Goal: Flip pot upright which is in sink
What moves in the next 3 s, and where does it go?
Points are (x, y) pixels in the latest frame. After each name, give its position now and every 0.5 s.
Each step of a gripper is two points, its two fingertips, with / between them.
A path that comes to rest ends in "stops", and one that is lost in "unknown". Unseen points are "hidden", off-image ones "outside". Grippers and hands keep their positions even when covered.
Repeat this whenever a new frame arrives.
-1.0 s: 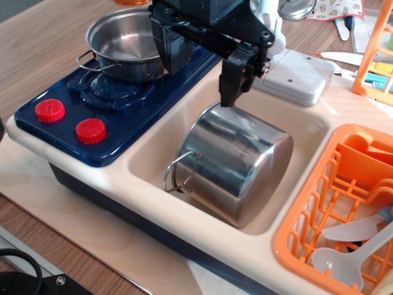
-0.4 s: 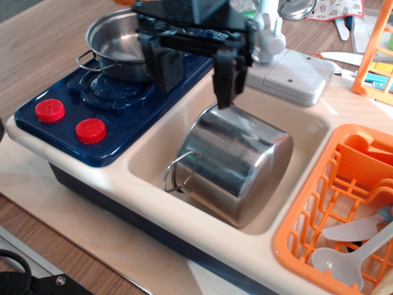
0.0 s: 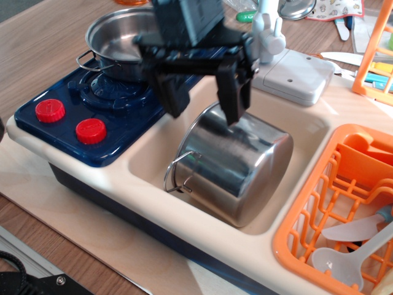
deep stainless steel pot: (232, 164) (234, 164) (232, 174) (233, 171) stops
black robot gripper: (176, 117)/(232, 125) (191, 131)/(256, 138) (241, 157)/(287, 167) (253, 150)/(280, 157) (246, 146)/(289, 158) (236, 143)/(299, 161) (236, 143)/(299, 161)

